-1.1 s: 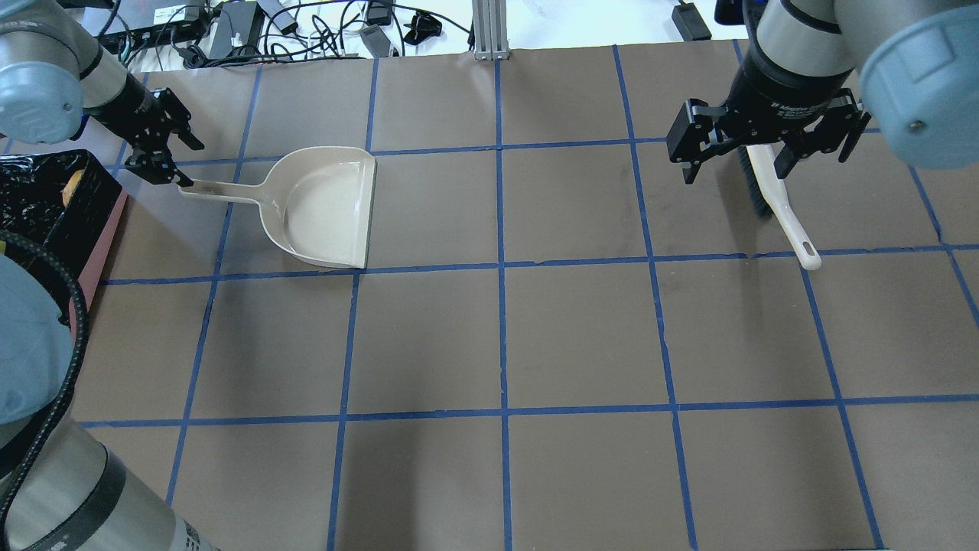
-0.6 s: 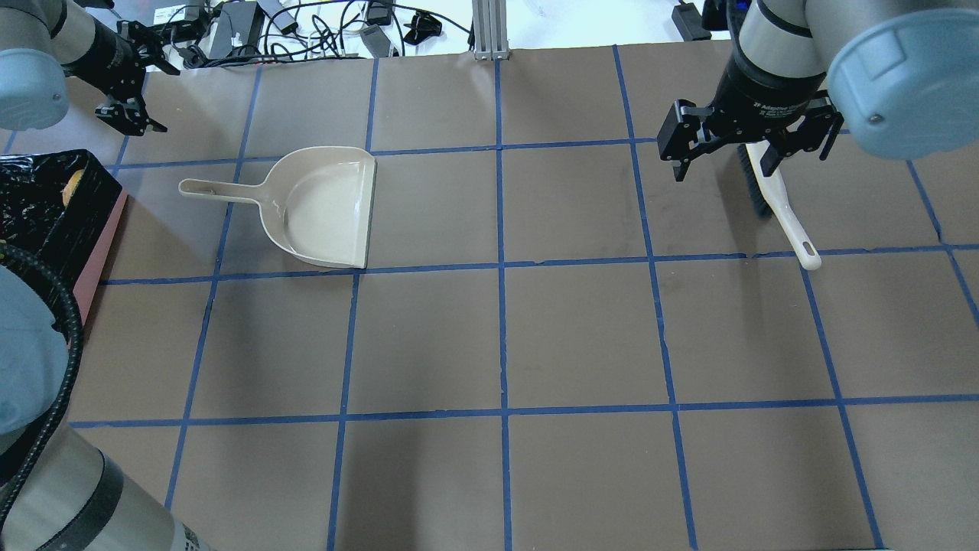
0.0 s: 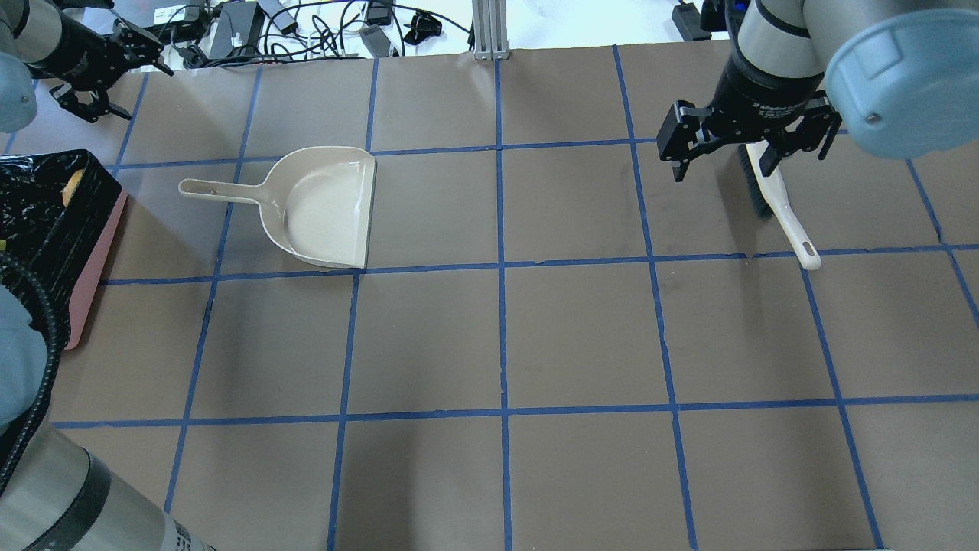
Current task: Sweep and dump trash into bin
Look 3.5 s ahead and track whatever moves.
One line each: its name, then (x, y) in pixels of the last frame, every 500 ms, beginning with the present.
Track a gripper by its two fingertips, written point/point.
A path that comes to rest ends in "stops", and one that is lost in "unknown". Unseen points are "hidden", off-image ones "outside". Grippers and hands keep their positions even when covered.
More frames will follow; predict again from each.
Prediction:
robot's left gripper: (130, 115)/(168, 74) (85, 144)/(135, 130) (15, 174)/(70, 170) outside/(18, 181) outside/(45, 147) (23, 140)/(104, 137) (146, 164)/(224, 158) (204, 183)/(282, 180)

